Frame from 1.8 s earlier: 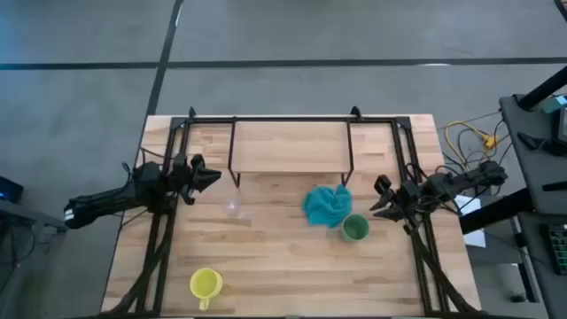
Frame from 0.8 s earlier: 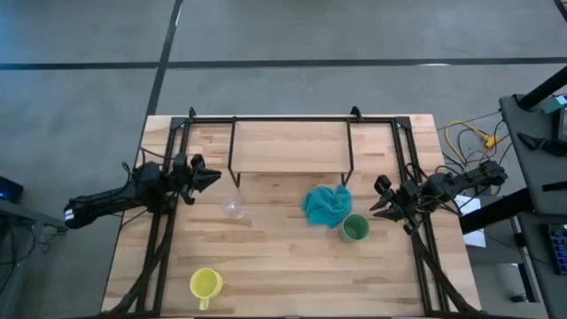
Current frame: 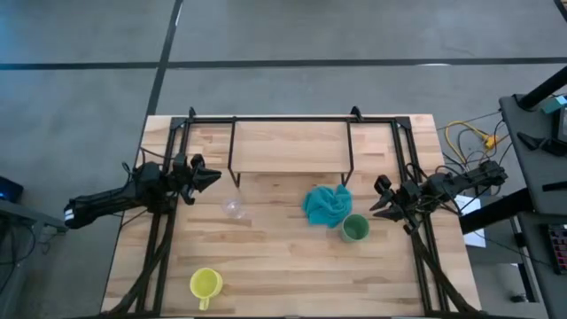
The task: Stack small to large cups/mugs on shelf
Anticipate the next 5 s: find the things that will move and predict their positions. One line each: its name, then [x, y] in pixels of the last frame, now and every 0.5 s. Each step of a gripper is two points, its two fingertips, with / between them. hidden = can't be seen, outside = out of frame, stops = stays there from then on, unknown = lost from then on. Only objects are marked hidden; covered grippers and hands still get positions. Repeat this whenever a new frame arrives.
clear glass cup: [233, 206] [233, 206] [233, 206] [233, 206] [233, 206] [233, 206] [233, 206] [233, 206] [233, 206] [234, 206] [246, 207]
robot's left gripper: [223, 175]/[222, 176] [223, 175]/[222, 176] [223, 174]/[222, 176] [216, 173]/[215, 174] [221, 181]/[221, 183] [228, 195]/[228, 197] [233, 208]/[233, 210] [237, 213]/[237, 215] [238, 212]/[238, 214] [238, 213]/[238, 216] [245, 212]/[245, 212]
robot's right gripper: [374, 214]/[372, 210] [369, 203]/[367, 199] [369, 195]/[367, 192] stops

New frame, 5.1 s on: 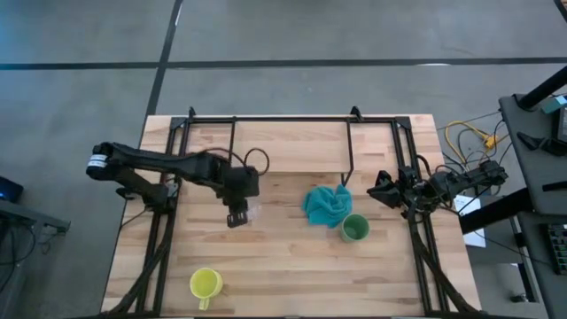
clear glass cup: [249, 207] [249, 186] [248, 165] [248, 155] [249, 155] [248, 148] [246, 157] stops
robot's left gripper: [249, 209]/[249, 209] [253, 186]/[253, 186] [244, 163]/[244, 163] [243, 158]/[243, 158] [243, 154]/[243, 154] [244, 148]/[244, 148] [241, 158]/[241, 158] [244, 158]/[244, 158] [244, 158]/[244, 158] stops

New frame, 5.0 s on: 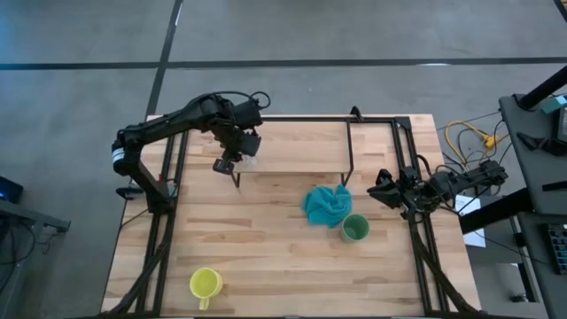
robot's left gripper: [245, 154]/[243, 158] [248, 147]/[246, 153] [246, 166]/[246, 172] [247, 193]/[248, 198] [261, 211]/[263, 216] [271, 225]/[273, 230] [270, 235]/[271, 240] stops
robot's right gripper: [371, 193]/[369, 191] [371, 193]/[369, 191] [373, 191]/[371, 189] [387, 182]/[384, 179] [388, 184]/[386, 179] [371, 192]/[369, 187] [365, 206]/[365, 202] [354, 217]/[355, 213] [358, 220]/[361, 212] [361, 220]/[364, 211] [362, 222]/[364, 216]

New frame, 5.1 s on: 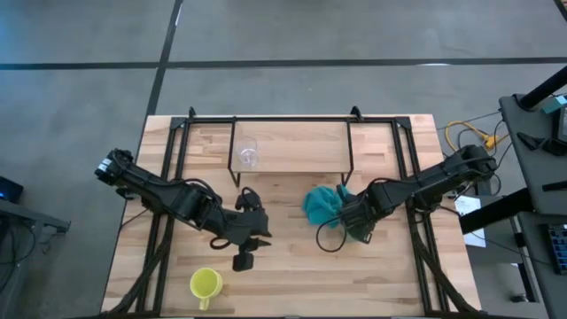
green cup: [354, 229] [348, 222] [338, 170] [343, 175] [353, 208] [352, 232] [356, 239] stops
robot's left gripper: [272, 237]/[272, 244] [270, 234]/[270, 240] [267, 227]/[267, 234] [261, 213]/[261, 219] [251, 228]/[251, 233] [240, 246]/[240, 252] [242, 261]/[242, 266] [241, 272]/[242, 277] [236, 289]/[237, 293] [223, 295]/[225, 299] [217, 305]/[220, 309]
robot's right gripper: [363, 221]/[365, 216] [352, 210]/[352, 210] [348, 157]/[348, 157] [351, 157]/[351, 157] [358, 197]/[358, 197] [353, 226]/[353, 226] [363, 230]/[363, 230] [360, 230]/[360, 228] [358, 233]/[360, 226] [348, 233]/[350, 224] [336, 223]/[337, 214]

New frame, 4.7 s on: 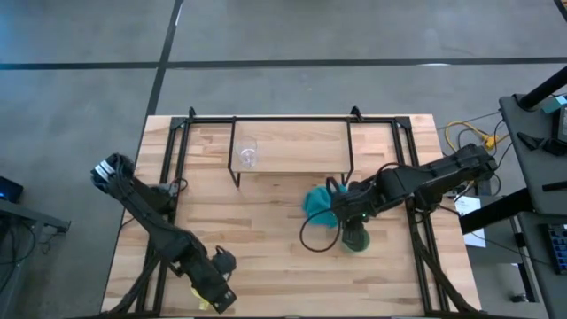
yellow mug: [206, 285] [206, 285] [206, 285] [206, 285] [206, 285] [207, 285] [208, 284] [224, 279] [267, 231] [282, 191] [283, 168]
robot's left gripper: [221, 301]/[223, 305] [211, 294]/[214, 298] [211, 289]/[214, 293] [215, 291]/[218, 294] [215, 288]/[219, 292] [215, 287]/[218, 290] [218, 288]/[222, 291] [226, 291]/[227, 291] [274, 237]/[274, 237] [290, 196]/[290, 196] [286, 171]/[286, 171]
robot's right gripper: [342, 228]/[343, 220] [335, 221]/[336, 212] [333, 215]/[334, 206] [331, 211]/[333, 202] [329, 211]/[331, 202] [328, 211]/[330, 203] [328, 211]/[330, 203] [327, 209]/[329, 201] [326, 205]/[328, 197] [325, 201]/[328, 194] [323, 197]/[325, 190]

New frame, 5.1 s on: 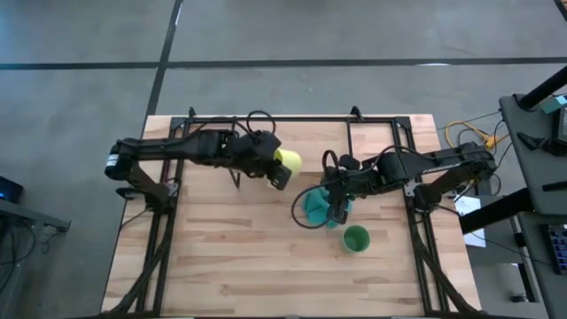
yellow mug: [283, 164] [276, 154] [281, 156] [279, 155] [276, 154] [279, 154] [282, 152] stops
robot's left gripper: [287, 169]/[287, 169] [278, 157]/[278, 157] [285, 156]/[285, 156] [284, 152]/[284, 152] [281, 155]/[281, 155] [287, 154]/[287, 154] stops
robot's right gripper: [323, 197]/[325, 189] [324, 197]/[325, 189] [331, 176]/[334, 168] [335, 173]/[337, 165] [333, 177]/[335, 169] [333, 177]/[335, 169] [333, 177]/[336, 169] [333, 177]/[336, 168] [322, 172]/[324, 164] [313, 161]/[316, 154] [303, 165]/[304, 158]

